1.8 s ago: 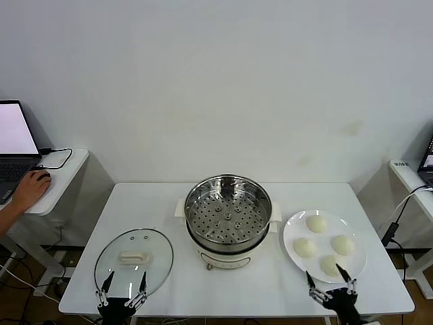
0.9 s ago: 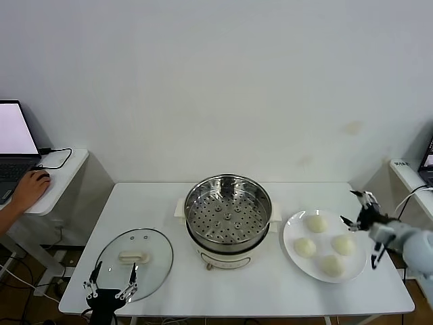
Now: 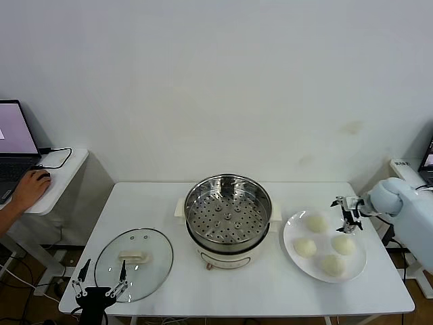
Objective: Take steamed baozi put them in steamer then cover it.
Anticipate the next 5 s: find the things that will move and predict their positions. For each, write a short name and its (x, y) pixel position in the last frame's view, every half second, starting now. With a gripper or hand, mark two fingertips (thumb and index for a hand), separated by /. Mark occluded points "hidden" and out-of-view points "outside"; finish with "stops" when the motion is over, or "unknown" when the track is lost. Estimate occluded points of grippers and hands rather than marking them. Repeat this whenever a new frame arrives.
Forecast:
white baozi: (317, 223) (317, 223) (316, 223) (318, 219) (318, 199) (287, 167) (243, 173) (229, 189) (227, 196) stops
left gripper: (90, 258)/(124, 259) (86, 258)/(120, 259) (86, 259)/(121, 260) (86, 259)/(120, 259) (84, 257)/(119, 258) (79, 256)/(117, 256) (70, 254)/(114, 252) (68, 253)/(112, 251) (69, 252)/(114, 250) (71, 250)/(116, 248) (78, 244)/(122, 242)
right gripper: (336, 230)/(331, 206) (324, 232)/(318, 209) (321, 231)/(316, 211) (320, 228)/(316, 210) (319, 208)/(314, 190) (290, 175)/(282, 156) (250, 179)/(236, 164) (239, 192)/(221, 182) (241, 196)/(217, 185) (244, 194)/(216, 179) (288, 197)/(269, 171)

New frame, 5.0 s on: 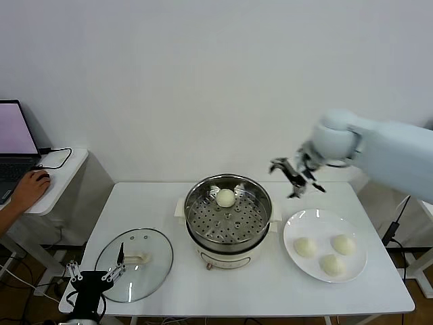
white baozi: (304, 247) (304, 247) (304, 247) (304, 247) (306, 244) (309, 237) (289, 222) (252, 201) (220, 197) (210, 207) (205, 213)
left gripper: (78, 244)/(122, 242) (75, 245)/(120, 243) (71, 247)/(116, 246) (70, 250)/(114, 248) (69, 250)/(114, 248) (68, 247)/(114, 245) (70, 244)/(113, 243) (72, 240)/(112, 239) (73, 238)/(110, 238) (74, 238)/(112, 237) (76, 237)/(113, 236)
right gripper: (288, 197)/(269, 171) (315, 230)/(302, 202) (328, 252)/(318, 224) (316, 255)/(308, 229) (310, 254)/(303, 230) (312, 248)/(306, 226) (292, 233)/(287, 211) (256, 212)/(252, 189) (222, 208)/(218, 185) (213, 216)/(208, 192) (216, 217)/(208, 192)

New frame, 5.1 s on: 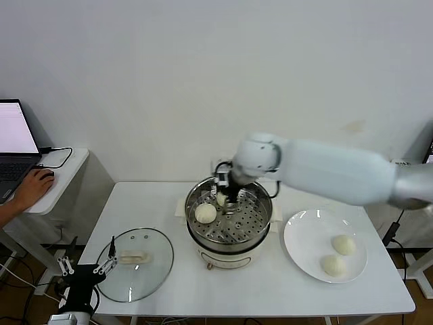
white baozi: (333, 265) (333, 265) (333, 265) (333, 265) (333, 265) (333, 265) (333, 261) (327, 228) (290, 196) (250, 199) (227, 218)
left gripper: (77, 236)/(114, 236) (82, 239)/(118, 238) (85, 240)/(121, 240) (79, 244)/(116, 243) (78, 245)/(115, 244) (77, 245)/(115, 244) (76, 244)/(114, 243) (77, 241)/(114, 240) (74, 240)/(111, 239) (68, 242)/(106, 240) (64, 244)/(102, 242)
right gripper: (223, 213)/(214, 186) (300, 223)/(289, 194) (349, 258)/(336, 227) (348, 275)/(336, 246) (343, 276)/(332, 248) (338, 275)/(330, 252) (336, 271)/(329, 251) (330, 238)/(324, 218) (293, 205)/(286, 185) (257, 207)/(244, 188) (237, 223)/(218, 207)
human hand: (30, 173)/(42, 170) (30, 173)/(41, 170) (30, 174)/(41, 171) (30, 174)/(41, 171) (30, 174)/(41, 171) (26, 174)/(35, 171) (24, 175)/(32, 171) (28, 174)/(38, 170) stops

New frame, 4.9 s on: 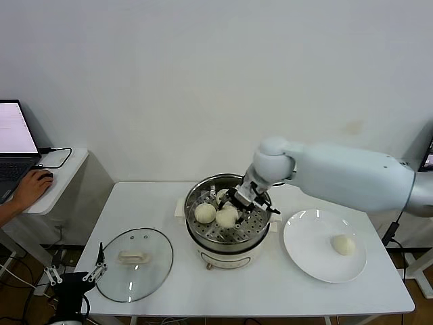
white baozi: (227, 217) (227, 223) (228, 230) stops
white baozi: (343, 244) (343, 244) (343, 244) (343, 244) (343, 244) (343, 244) (343, 244) (343, 240) (343, 227) (325, 203) (283, 191)
left gripper: (64, 244)/(101, 242) (64, 244)/(102, 241) (64, 243)/(102, 240) (69, 238)/(107, 238) (73, 236)/(110, 236) (72, 237)/(110, 238) (71, 239)/(109, 239) (70, 239)/(108, 240) (72, 238)/(109, 238) (75, 236)/(112, 236) (76, 234)/(113, 234)
right gripper: (237, 223)/(219, 207) (240, 223)/(218, 207) (244, 223)/(217, 207) (278, 211)/(259, 187) (329, 224)/(318, 196) (351, 245)/(343, 219) (348, 251)/(342, 226) (345, 250)/(341, 226) (345, 237)/(341, 216) (328, 213)/(325, 193) (286, 201)/(284, 181)
human hand: (30, 173)/(41, 170) (30, 173)/(41, 170) (30, 173)/(42, 170) (30, 173)/(41, 170) (30, 174)/(42, 170) (30, 174)/(41, 171) (26, 174)/(36, 171) stops

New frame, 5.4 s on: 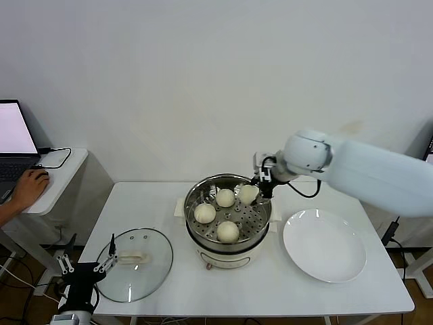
white baozi: (249, 194) (245, 204) (245, 209) stops
left gripper: (76, 233)/(113, 234) (73, 234)/(111, 234) (73, 232)/(111, 232) (77, 230)/(115, 231) (84, 232)/(121, 233) (89, 233)/(121, 240) (101, 239)/(120, 251) (115, 247)/(118, 264) (126, 240)/(128, 258) (128, 232)/(129, 257) (123, 228)/(122, 253)
right gripper: (252, 204)/(250, 183) (247, 214)/(245, 194) (247, 216)/(243, 193) (247, 207)/(249, 181) (245, 195)/(258, 161) (288, 197)/(316, 183) (322, 208)/(356, 203) (352, 221)/(389, 221) (354, 228)/(392, 230) (354, 232)/(392, 234) (351, 234)/(388, 234)

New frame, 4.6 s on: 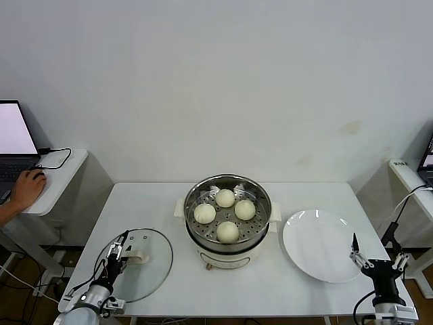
glass lid with cream handle: (134, 265) (126, 260) (119, 254) (114, 238) (139, 214) (181, 203) (213, 202) (225, 205) (228, 208) stops
left gripper: (129, 230)/(129, 257) (121, 228)/(120, 252) (113, 226)/(111, 247) (108, 211)/(106, 231) (132, 186)/(130, 206) (177, 173)/(175, 194) (210, 172)/(208, 191) (222, 174)/(221, 193) (226, 177)/(224, 196) (226, 178)/(225, 198) (225, 176)/(223, 200)
right gripper: (354, 233)/(392, 234) (350, 234)/(387, 235) (346, 236)/(383, 235) (342, 237)/(378, 235) (335, 239)/(369, 236) (326, 242)/(360, 238) (320, 244)/(353, 240) (318, 246)/(350, 240) (317, 246)/(349, 241) stops

